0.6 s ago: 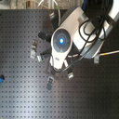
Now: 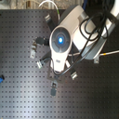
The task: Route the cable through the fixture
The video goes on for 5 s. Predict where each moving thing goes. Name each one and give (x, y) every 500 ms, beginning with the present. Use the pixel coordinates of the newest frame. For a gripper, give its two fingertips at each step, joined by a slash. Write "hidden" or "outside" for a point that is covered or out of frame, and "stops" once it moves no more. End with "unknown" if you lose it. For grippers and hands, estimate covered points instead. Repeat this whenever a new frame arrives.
white cable: (64, 52) (64, 50) (64, 48) (64, 48) (64, 51) (64, 52) (64, 52) (64, 52) (64, 50) (63, 48) (63, 47)
robot's right gripper: (61, 50)/(61, 49) (62, 48)/(62, 47) (61, 48)/(61, 47) (58, 50)/(57, 49) (59, 52)/(59, 50) (59, 51)/(59, 50) (58, 50)/(58, 49) (59, 52)/(58, 51) (59, 50)/(59, 49) (59, 46)/(58, 45) (59, 47)/(58, 46)

